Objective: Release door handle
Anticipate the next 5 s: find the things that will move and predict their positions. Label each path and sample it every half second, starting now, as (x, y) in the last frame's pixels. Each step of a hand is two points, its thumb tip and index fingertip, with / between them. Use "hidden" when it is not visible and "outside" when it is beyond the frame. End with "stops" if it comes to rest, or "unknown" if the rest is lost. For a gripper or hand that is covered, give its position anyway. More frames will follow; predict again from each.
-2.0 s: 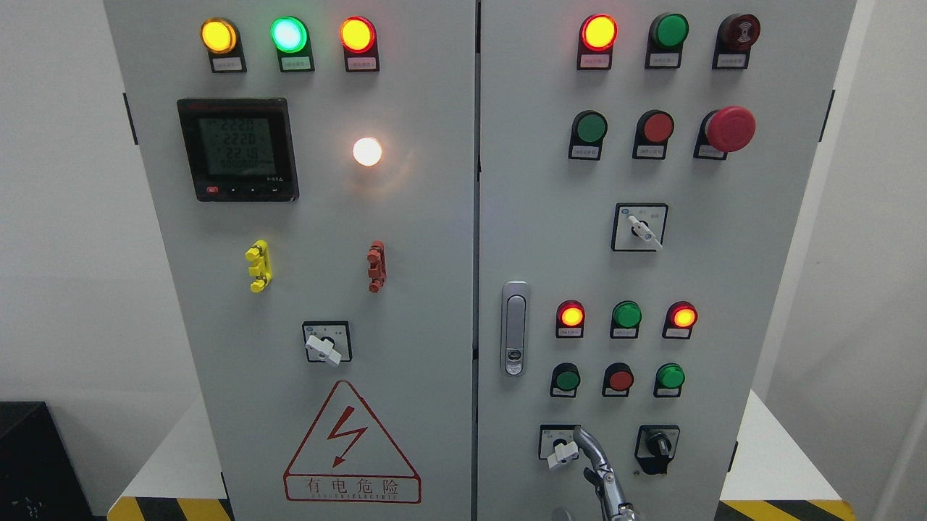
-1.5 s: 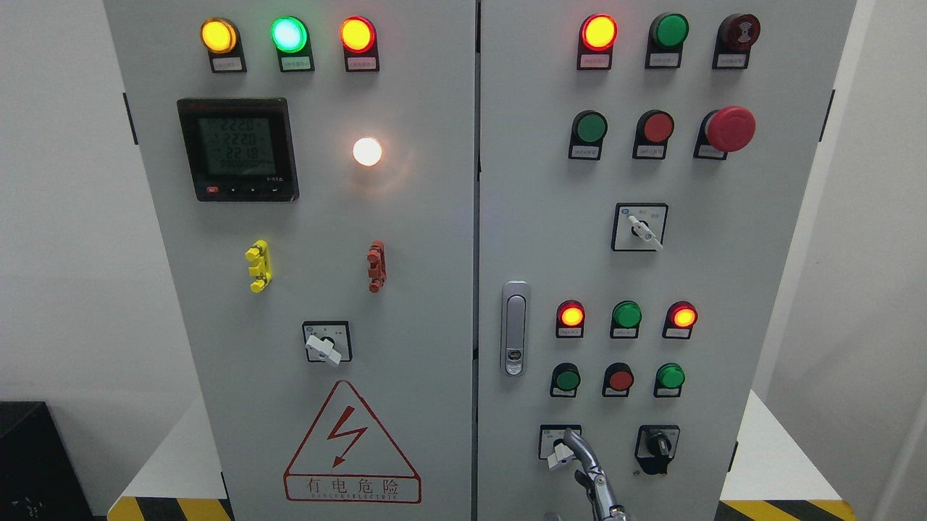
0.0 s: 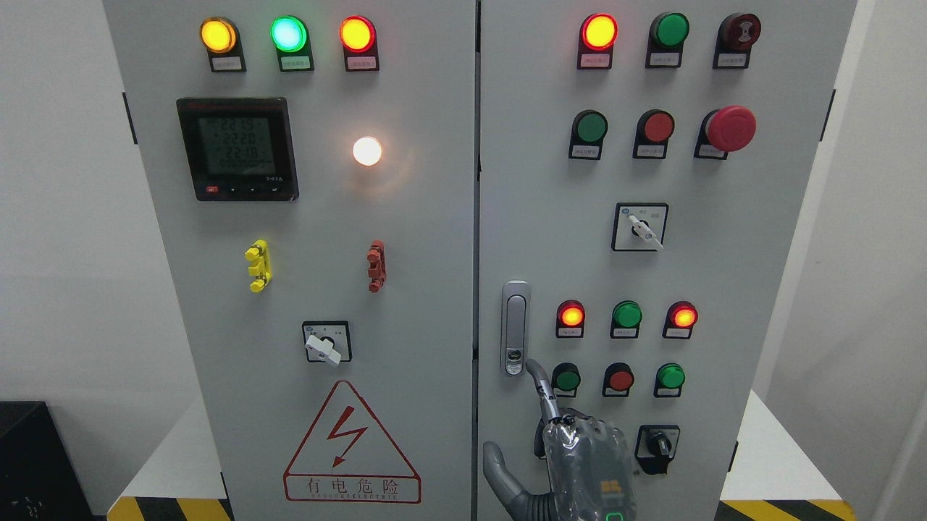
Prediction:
grey five-fingered robot hand: (490, 446)/(530, 363) (482, 436)/(514, 355) (481, 436)/(513, 356) (484, 432)/(514, 355) (484, 433)/(514, 355) (484, 434)/(514, 355) (484, 435)/(514, 355) (484, 439)/(515, 356) (485, 443)/(516, 359) stops

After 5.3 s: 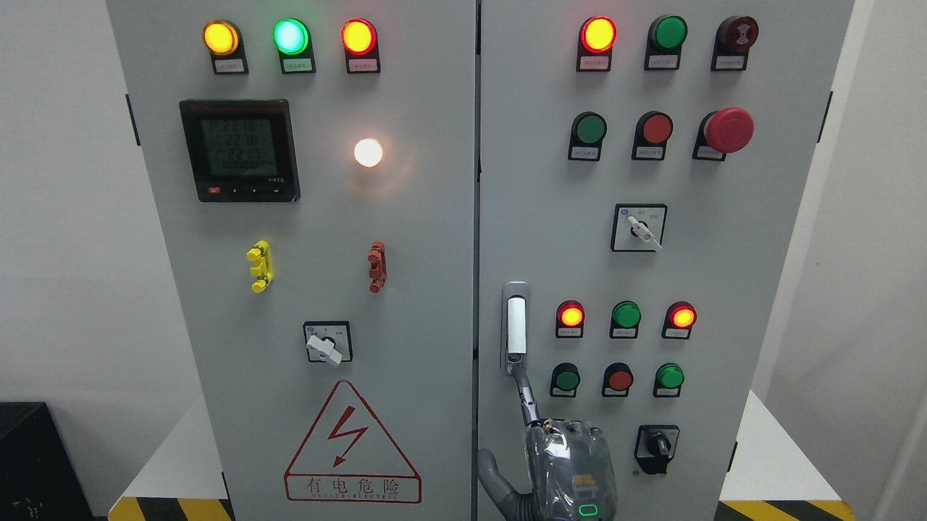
grey five-fingered robot hand: (485, 452)/(516, 368) (485, 451)/(516, 368) (485, 448)/(516, 366) (487, 439)/(520, 357) (491, 426)/(522, 379) (489, 412)/(528, 395) (486, 390)/(535, 386) (489, 370)/(541, 368) (495, 356)/(547, 356) (503, 350)/(552, 353) (510, 347)/(558, 353)

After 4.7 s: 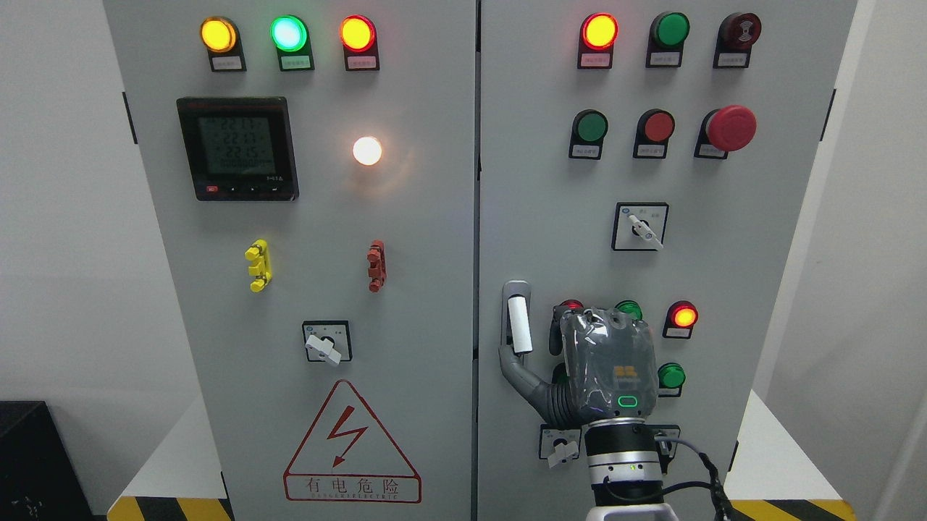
silver door handle lever: (520, 324) (523, 323) (526, 323) (528, 322) (531, 319) (534, 315) stops
grey five-fingered robot hand: (505, 347)/(555, 352) (513, 347)/(560, 354) (520, 347)/(566, 356) (526, 345)/(572, 356) (533, 341)/(578, 353) (540, 333)/(584, 347) (545, 326)/(588, 341) (548, 323)/(591, 338) (553, 330)/(594, 347) (563, 378)/(598, 373) (604, 404)/(639, 353)

